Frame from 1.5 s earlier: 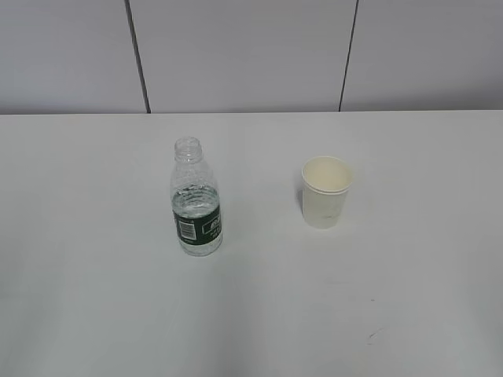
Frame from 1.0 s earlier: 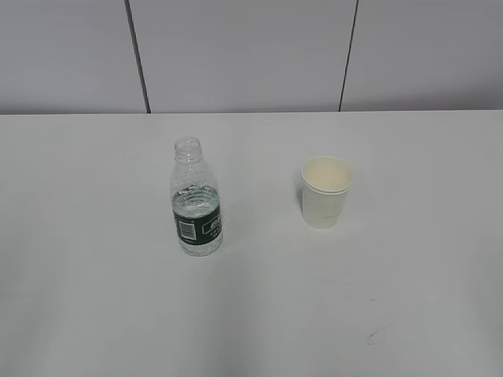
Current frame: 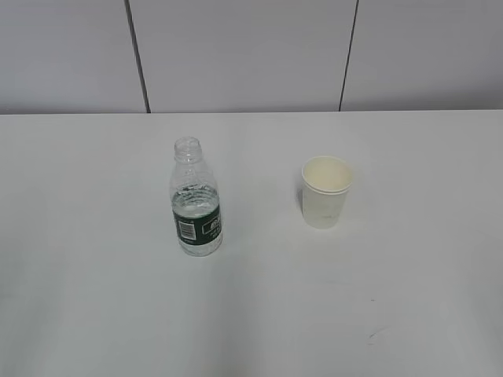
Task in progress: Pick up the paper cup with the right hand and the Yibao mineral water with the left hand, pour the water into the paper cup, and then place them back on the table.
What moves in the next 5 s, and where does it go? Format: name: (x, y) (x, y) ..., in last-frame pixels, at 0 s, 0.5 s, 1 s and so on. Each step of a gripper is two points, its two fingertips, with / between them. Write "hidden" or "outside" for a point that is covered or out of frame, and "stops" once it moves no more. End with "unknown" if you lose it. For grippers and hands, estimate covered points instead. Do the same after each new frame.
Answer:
robot's left gripper: outside outside outside outside outside/(42, 140) (76, 179)/(116, 190) (117, 210)/(152, 222) (131, 230)/(164, 245) (148, 228)/(180, 242) (174, 216)/(205, 230) (194, 211)/(227, 226)
robot's right gripper: outside outside outside outside (451, 124)/(501, 103) (393, 171)/(432, 151) (367, 192)/(402, 171) (356, 239)/(387, 217) (341, 224)/(370, 202) (324, 226)/(350, 205) (314, 221)/(338, 198)

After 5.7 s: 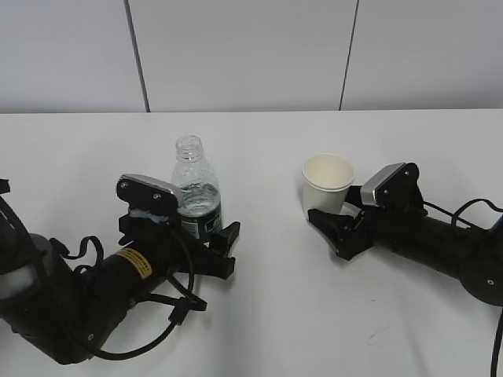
clear water bottle with green label: (196, 196) (196, 196) (195, 196) (194, 194) (180, 171) (190, 153) (197, 156) (205, 159) (210, 163) (214, 159) (219, 152)
white paper cup: (326, 189) (328, 184) (325, 185) (320, 189) (303, 198) (290, 205) (281, 212) (271, 219) (266, 226) (266, 230) (267, 231)
robot's left gripper: (199, 212)/(234, 225) (197, 211)/(229, 223) (199, 212)/(226, 222) (199, 212)/(223, 220) (179, 183)/(203, 193) (187, 148)/(209, 165) (192, 134)/(208, 156) (193, 133)/(205, 157) (195, 133)/(201, 157) (197, 124)/(200, 147) (201, 114)/(202, 136)
robot's right gripper: (311, 215)/(334, 194) (308, 205)/(332, 185) (306, 203)/(327, 185) (304, 205)/(321, 189) (290, 219)/(303, 196) (278, 227)/(288, 203) (262, 234)/(269, 209) (260, 242)/(263, 216) (262, 250)/(264, 224) stops

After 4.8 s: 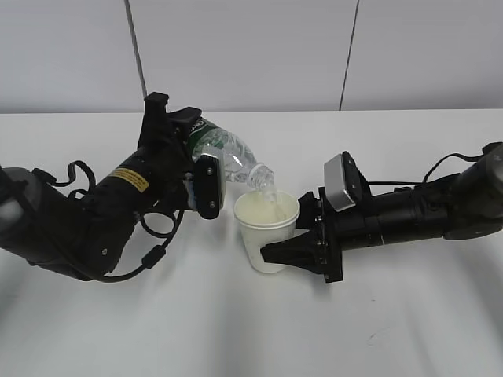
clear water bottle with green label: (219, 151) (219, 153) (219, 152) (207, 155) (193, 157) (202, 173) (210, 190) (211, 199) (209, 200) stops
white paper cup: (266, 231) (267, 230) (267, 231) (267, 219) (267, 204) (283, 185) (299, 166) (303, 167) (298, 171) stops
robot's left gripper: (200, 114)/(202, 137) (202, 114)/(201, 136) (202, 113)/(201, 134) (192, 111)/(197, 134) (181, 147)/(199, 164) (199, 157)/(221, 167) (222, 199)/(241, 211) (217, 213)/(236, 225) (210, 213)/(239, 231) (179, 221)/(210, 237) (99, 216)/(135, 226)
robot's right gripper: (263, 254)/(265, 227) (263, 252)/(266, 226) (264, 252)/(267, 227) (263, 245)/(266, 219) (260, 225)/(266, 200) (277, 170)/(293, 151) (291, 169)/(310, 155) (287, 183)/(305, 168) (284, 187)/(307, 167) (295, 197)/(323, 176) (378, 179)/(412, 170)

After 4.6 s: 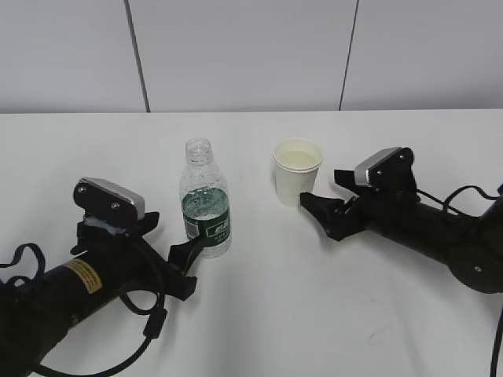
robot's left gripper: (168, 222)/(199, 238) (77, 212)/(115, 221) (11, 206)/(52, 211) (5, 172)/(47, 177) (37, 140)/(73, 144) (46, 104)/(78, 109) outside/(30, 134) outside outside outside outside
robot's right gripper: (308, 197)/(337, 177) (394, 175)/(428, 168) (425, 173)/(461, 169) (429, 161)/(464, 159) (446, 141)/(484, 141) (495, 137)/outside (488, 138)/outside outside outside outside outside

